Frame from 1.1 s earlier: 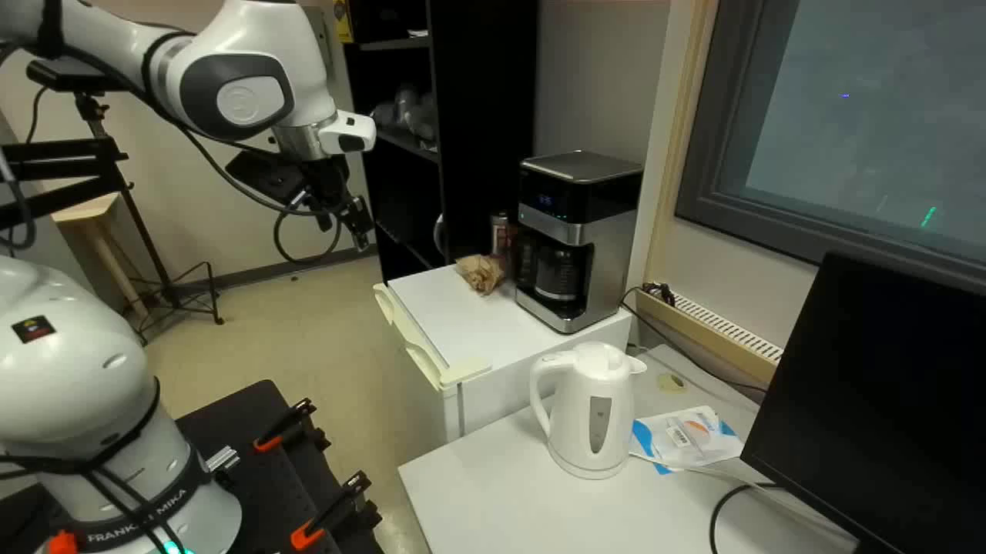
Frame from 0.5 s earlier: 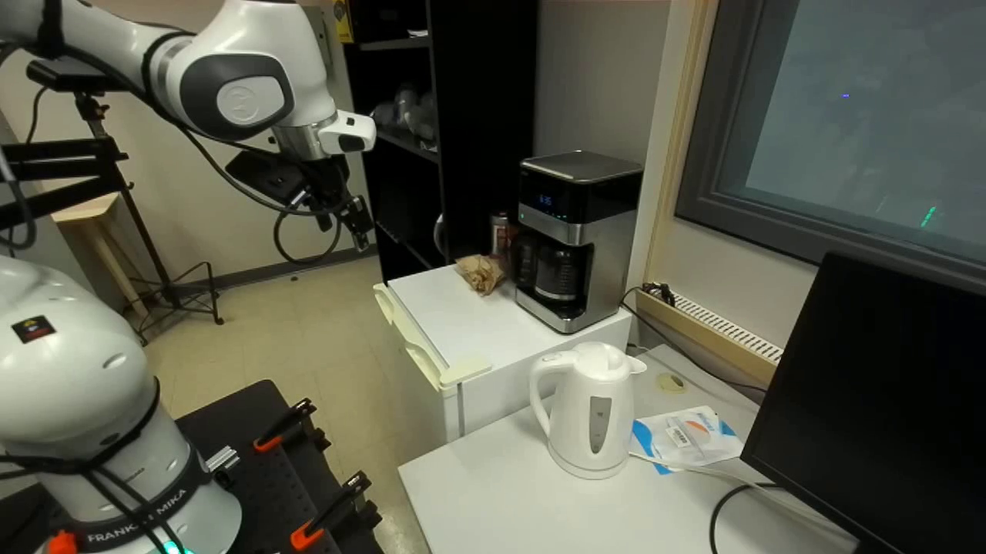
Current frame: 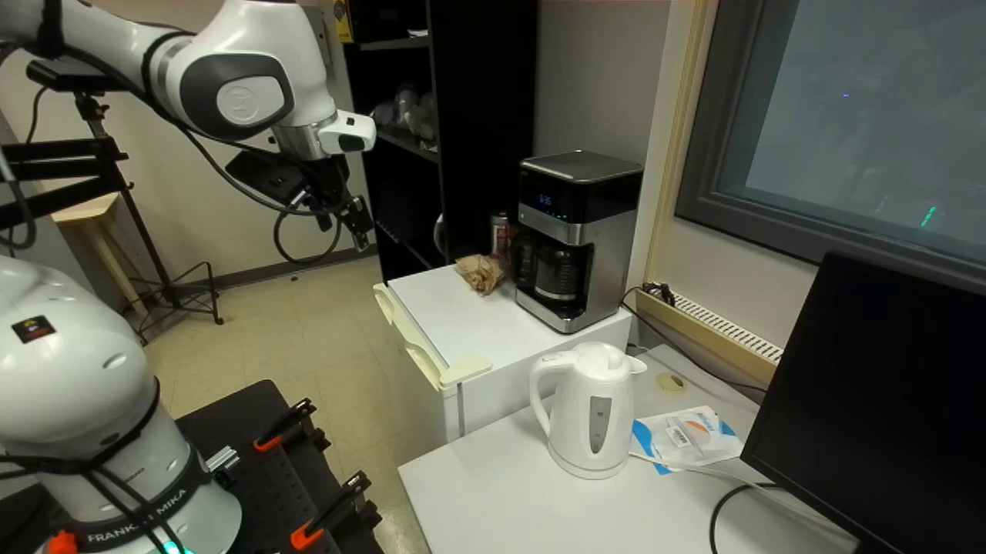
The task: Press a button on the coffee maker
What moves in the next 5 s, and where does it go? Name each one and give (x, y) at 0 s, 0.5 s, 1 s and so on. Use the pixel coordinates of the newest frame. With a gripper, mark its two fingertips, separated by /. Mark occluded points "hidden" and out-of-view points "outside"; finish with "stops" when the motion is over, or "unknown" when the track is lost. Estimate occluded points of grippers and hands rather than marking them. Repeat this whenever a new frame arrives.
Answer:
gripper: (364, 248)/(331, 230) (367, 245)/(334, 228) (403, 227)/(369, 218) (442, 225)/(414, 222) (464, 231)/(456, 231) (485, 227)/(485, 227) (511, 222)/(511, 222) (524, 223)/(524, 223) (534, 226)/(534, 226) (540, 228)/(540, 228) (553, 227)/(553, 227)

